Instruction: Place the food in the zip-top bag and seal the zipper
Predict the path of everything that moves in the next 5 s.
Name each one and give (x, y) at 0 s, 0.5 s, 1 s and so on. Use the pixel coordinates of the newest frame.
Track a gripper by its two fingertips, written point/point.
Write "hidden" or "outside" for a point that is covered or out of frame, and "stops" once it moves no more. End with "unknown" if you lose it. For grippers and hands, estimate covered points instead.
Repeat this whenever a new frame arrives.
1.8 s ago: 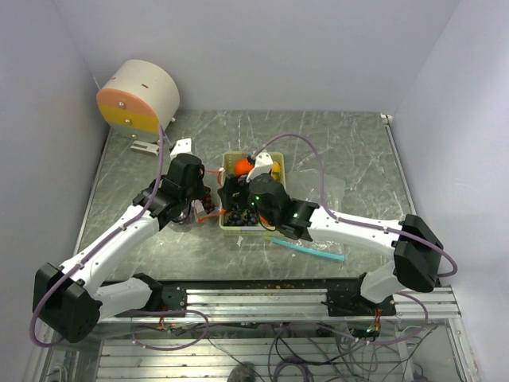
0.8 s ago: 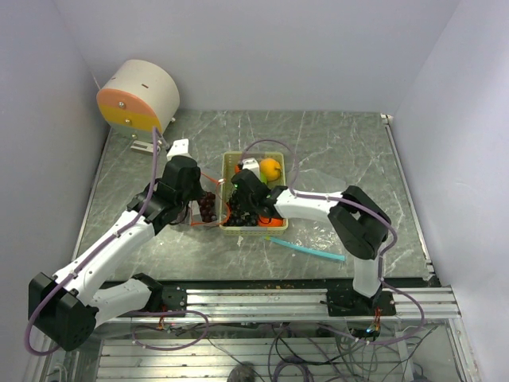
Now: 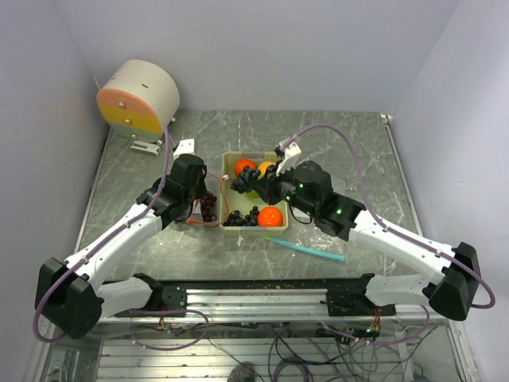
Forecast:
black grape bunch: (245, 180) (226, 193) (213, 200) (211, 210) (210, 215) (210, 217) stops
black grape bunch: (242, 218) (242, 218) (242, 218) (242, 218) (242, 218) (242, 219) (245, 211) (236, 207) (223, 210) (216, 214) (215, 211)
robot's right gripper: (251, 183)/(254, 182) (225, 207)/(227, 205) (210, 198)/(220, 192) (225, 200)/(249, 186) (240, 222)/(255, 214) (240, 222)/(254, 214) (247, 209)/(248, 208) (242, 191)/(243, 191) (223, 203)/(224, 202) (214, 205)/(215, 205) (210, 188)/(211, 187)

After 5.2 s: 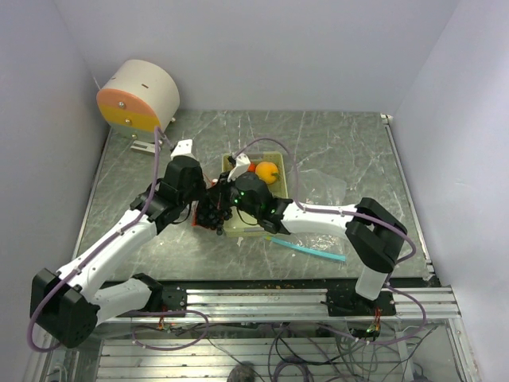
clear zip bag with orange zipper: (196, 202) (196, 204) (196, 204) (196, 204) (196, 203) (196, 201) (195, 201) (194, 199) (190, 197) (183, 195) (192, 197)
red grape bunch: hidden hidden hidden hidden hidden hidden hidden hidden hidden (184, 197) (193, 213)
black grape bunch: (209, 218) (211, 222) (211, 222) (210, 221) (209, 219) (211, 215) (209, 214) (205, 210) (198, 207) (182, 208) (192, 207)
black grape bunch: (213, 209) (213, 213) (213, 212) (211, 211) (209, 210) (209, 206) (208, 207) (208, 207) (202, 206) (186, 205) (190, 203)
robot's left gripper: (205, 184)/(205, 184) (207, 184)/(207, 184) (206, 184)/(206, 184) (205, 184)/(205, 184) (205, 183)/(205, 183) (199, 181)/(199, 181) (198, 180)/(198, 180) (197, 180)/(197, 180) (177, 174)/(177, 174) (163, 175)/(163, 175) (175, 192)/(175, 192)
robot's right gripper: (206, 192)/(207, 191) (206, 205)/(225, 198) (220, 204)/(239, 195) (215, 226)/(226, 216) (208, 217)/(209, 216) (202, 211)/(211, 204) (213, 208)/(222, 202) (219, 215)/(221, 213) (203, 185)/(204, 184) (198, 185)/(199, 184) (196, 175)/(197, 175)

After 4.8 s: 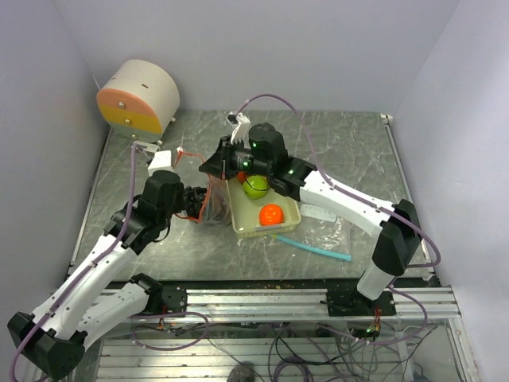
clear zip bag with orange zipper: (200, 195) (184, 201) (206, 207) (210, 207) (213, 209) (215, 209) (213, 195) (224, 204) (230, 223) (233, 230) (233, 229)
red grape bunch: (210, 207) (177, 221) (216, 219) (217, 212) (219, 213) (221, 213) (223, 196) (208, 211) (214, 230) (221, 238) (220, 235)
black grape bunch: (203, 204) (182, 211) (207, 215) (212, 215) (213, 217) (215, 217) (223, 209) (202, 223) (205, 244) (208, 253) (207, 248)
black grape bunch: (193, 199) (187, 207) (202, 203) (209, 207) (212, 209) (217, 211) (230, 213) (255, 220) (271, 223) (277, 226) (278, 227)
robot's left gripper: (178, 193)/(178, 193) (173, 185)/(173, 185) (192, 195)/(192, 195) (199, 191)/(199, 191) (203, 190)/(203, 190) (198, 188)/(211, 187) (150, 161)/(177, 165) (164, 172)/(191, 193) (182, 182)/(204, 211) (204, 183)/(220, 213) (216, 185)/(228, 215)
robot's right gripper: (199, 169)/(200, 169) (199, 186)/(200, 186) (204, 190)/(206, 190) (194, 156)/(208, 153) (197, 172)/(213, 170) (208, 173)/(209, 173) (207, 157)/(208, 156) (207, 170)/(207, 169) (215, 190)/(215, 189) (224, 198)/(223, 197) (225, 203)/(224, 201)

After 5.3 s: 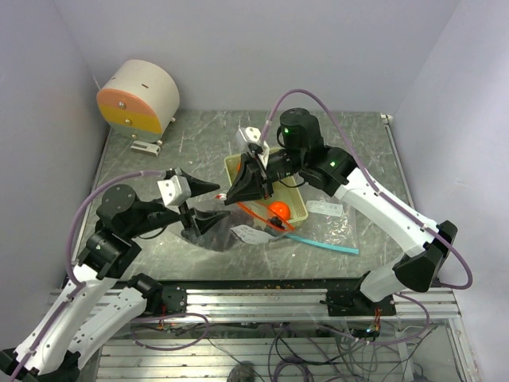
clear zip bag with orange zipper: (231, 224) (231, 226) (222, 223) (220, 227) (218, 225) (217, 226) (212, 225) (202, 222) (192, 223) (183, 220) (167, 207)
red grape bunch: (213, 227) (217, 231) (209, 229) (211, 234) (208, 231) (208, 233) (201, 234) (189, 232) (180, 235) (173, 234) (159, 225)
black grape bunch: (204, 237) (204, 240) (195, 238) (194, 247) (192, 243) (193, 246) (187, 247) (173, 247) (164, 254) (159, 254) (155, 244)
black grape bunch: (275, 225) (276, 228) (265, 221) (266, 222) (263, 219) (264, 220) (258, 217) (241, 210) (224, 206) (211, 201) (183, 191)
robot's left gripper: (220, 186)/(230, 212) (229, 201)/(229, 201) (222, 199)/(222, 199) (220, 200)/(220, 200) (219, 200)/(219, 200) (218, 200)/(218, 200) (213, 202)/(213, 202) (197, 196)/(197, 196) (172, 195)/(172, 195) (161, 193)/(161, 193) (152, 182)/(152, 182)
robot's right gripper: (224, 203)/(224, 201) (223, 200)/(223, 198) (231, 197)/(229, 179) (215, 195)/(213, 175) (209, 193)/(209, 189) (208, 192)/(208, 190) (210, 194)/(210, 192) (221, 192)/(221, 191) (234, 190)/(234, 189) (238, 188)/(239, 181) (243, 155)/(266, 146)

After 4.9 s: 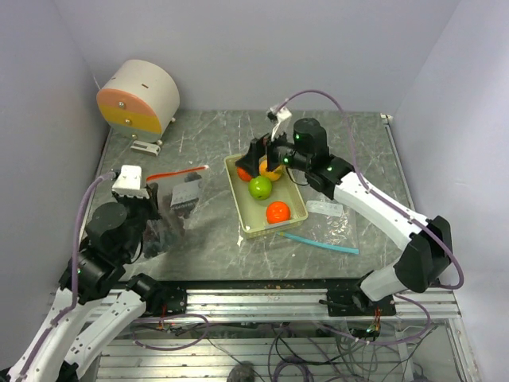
clear zip bag with orange zipper: (171, 208) (162, 218) (159, 223) (159, 223) (159, 223) (159, 221) stops
black grape bunch: (188, 193) hidden hidden hidden hidden hidden hidden (161, 206) stops
clear zip bag with blue zipper: (324, 210) (324, 210) (324, 210) (324, 207) (334, 190) (322, 169) (309, 149) (299, 136) (296, 137) (292, 140) (284, 156)
robot's left gripper: (156, 183)/(156, 183) (138, 188)/(164, 180) (149, 179)/(178, 174) (157, 178)/(186, 176) (166, 178)/(191, 177) (182, 177)/(206, 180) (214, 182)/(227, 189) (249, 177)/(265, 194) (255, 177)/(276, 190) (264, 162)/(286, 176) (266, 163)/(285, 182)
robot's right gripper: (237, 162)/(257, 149) (313, 163)/(339, 175) (329, 180)/(355, 194) (330, 201)/(347, 209) (347, 184)/(348, 185) (352, 148)/(353, 149) (328, 138)/(328, 139) (323, 129)/(323, 130) (321, 127)/(321, 128) (316, 137)/(315, 138) (309, 157)/(309, 158)

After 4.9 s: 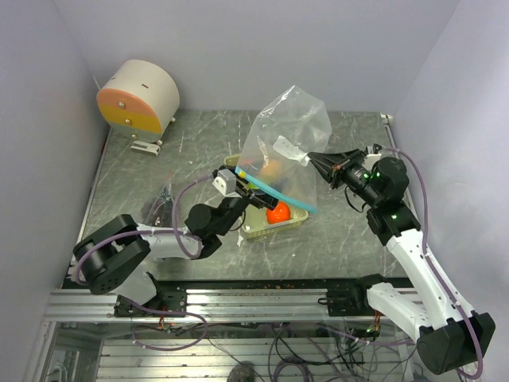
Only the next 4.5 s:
clear zip bag with blue zipper: (285, 149) (280, 185) (267, 197) (255, 190) (239, 171) (235, 179) (236, 183) (235, 181) (235, 181) (234, 175)
robot's left gripper: (267, 162)/(287, 179) (255, 181)/(270, 202) (259, 207)/(273, 226) (265, 214)/(265, 214) (242, 182)/(242, 182) stops
robot's right gripper: (310, 153)/(309, 155) (299, 194)/(299, 195) (286, 209)/(286, 210) (285, 205)/(285, 206) (293, 166)/(305, 175) (259, 202)/(274, 191) (242, 219)/(253, 208) (242, 214)/(250, 207) (238, 219)/(250, 208) (242, 211)/(256, 202)

